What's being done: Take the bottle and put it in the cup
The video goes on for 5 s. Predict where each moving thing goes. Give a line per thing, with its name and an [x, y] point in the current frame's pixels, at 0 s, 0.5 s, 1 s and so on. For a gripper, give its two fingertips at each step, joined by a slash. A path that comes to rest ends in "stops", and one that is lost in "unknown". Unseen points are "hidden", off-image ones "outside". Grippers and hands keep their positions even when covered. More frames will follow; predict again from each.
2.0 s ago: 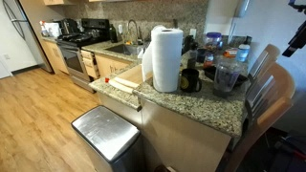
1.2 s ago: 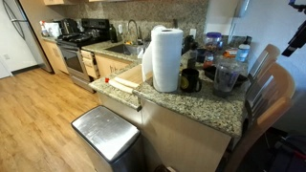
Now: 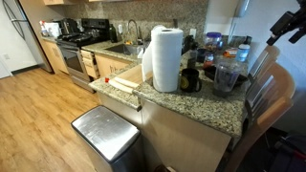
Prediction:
gripper: [291, 41]/[271, 44] [283, 15]/[253, 14] [291, 22]/[261, 24] outside/[273, 34] outside/[277, 36] outside outside outside outside/[259, 5] [278, 1]/[248, 10] [257, 31]/[234, 36]

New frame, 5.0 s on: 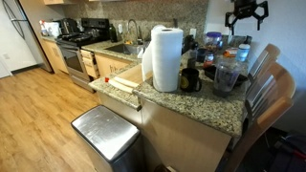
gripper: [257, 31]/[234, 36] [258, 35]/[236, 39] [236, 57]/[220, 59] [232, 55]/[218, 56] [231, 55]/[218, 54] [225, 55]/[213, 54] [221, 55]/[213, 52] [221, 57]/[214, 53] [216, 57]/[210, 53] [216, 56]/[211, 52] [218, 52]/[214, 47]

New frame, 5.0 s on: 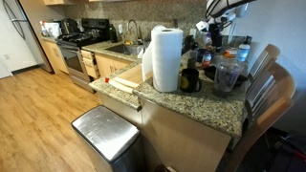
small white and orange bottle: [207, 60] [207, 60] [207, 60] [208, 58] [212, 54] [223, 40] [246, 19] [255, 15] [236, 31] [240, 29] [239, 30]
gripper: [218, 52]/[214, 47] [213, 61]/[206, 57] [213, 62]/[205, 58] [211, 62]/[207, 60] [213, 61]/[210, 59] [226, 39]/[224, 36] [258, 13]/[251, 13] [261, 10]/[250, 12] [243, 28]/[231, 30] [247, 26]/[234, 29] [244, 25]/[232, 31]

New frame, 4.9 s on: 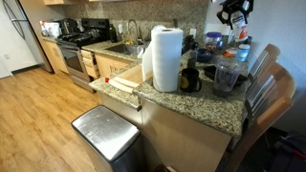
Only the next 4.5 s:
small white and orange bottle: [240, 29] [237, 32] [238, 27] [234, 36] [231, 45] [231, 49] [225, 57] [227, 71] [228, 75] [228, 75]
gripper: [245, 24]/[233, 30] [243, 28]/[231, 33] [247, 21]/[234, 25] [237, 33]/[225, 36] [235, 44]/[223, 47] [236, 46]/[224, 49] [230, 50]/[216, 52] [228, 50]/[207, 52] [236, 40]/[214, 40] [236, 40]/[214, 39]

